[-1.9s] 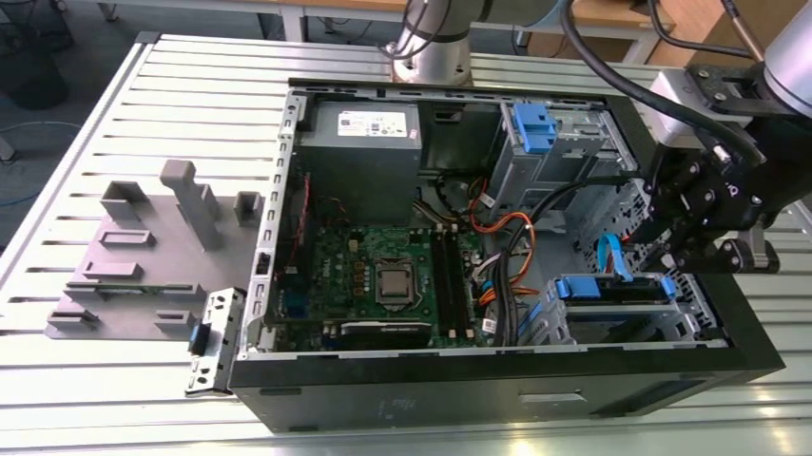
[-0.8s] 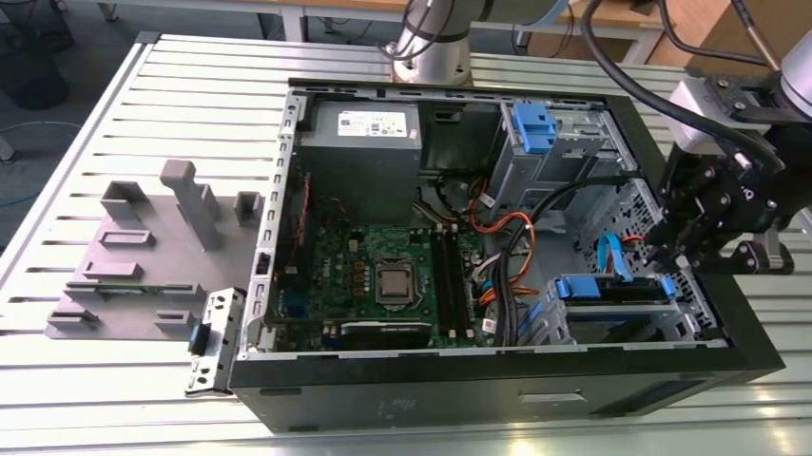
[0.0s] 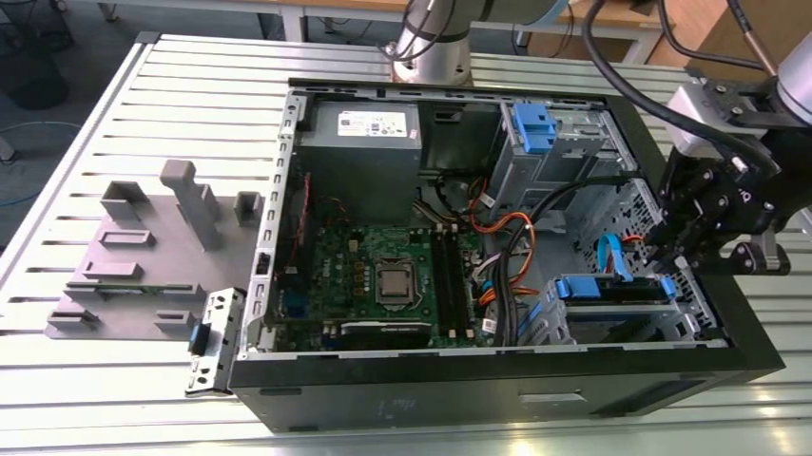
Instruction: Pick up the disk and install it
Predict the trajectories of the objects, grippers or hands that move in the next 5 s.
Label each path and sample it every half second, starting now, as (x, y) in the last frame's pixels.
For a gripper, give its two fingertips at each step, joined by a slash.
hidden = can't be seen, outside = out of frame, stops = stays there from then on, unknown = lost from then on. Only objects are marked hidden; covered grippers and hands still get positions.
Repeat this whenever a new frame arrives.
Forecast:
black robot gripper: (643, 244)/(648, 266) (644, 247)/(648, 265) (645, 249)/(648, 264) (646, 252)/(648, 262) (646, 252)/(648, 262) (645, 252)/(647, 262) (638, 252)/(640, 262) (634, 253)/(636, 263) (636, 258)/(638, 268) (639, 263)/(641, 273) (640, 266)/(643, 276)

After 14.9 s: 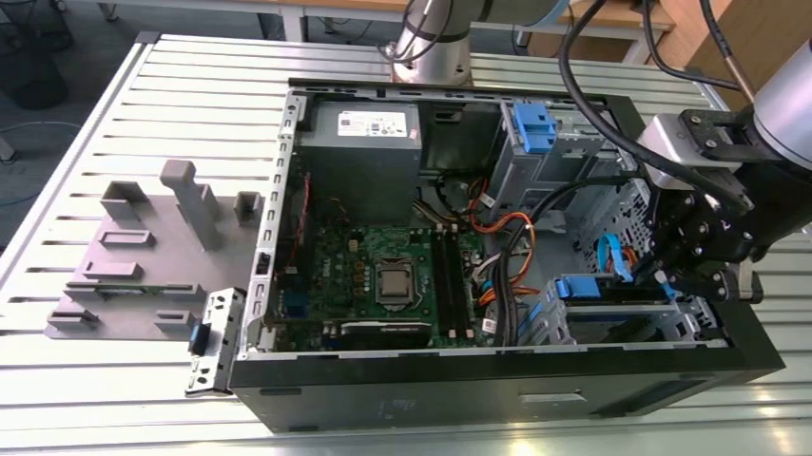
black robot gripper: (632, 272)/(634, 282) (631, 272)/(634, 282) (630, 272)/(633, 283) (630, 271)/(634, 284) (630, 271)/(635, 285) (629, 270)/(635, 286) (633, 267)/(639, 283) (641, 258)/(648, 276) (645, 255)/(653, 273) (643, 255)/(651, 272) (638, 255)/(646, 272)

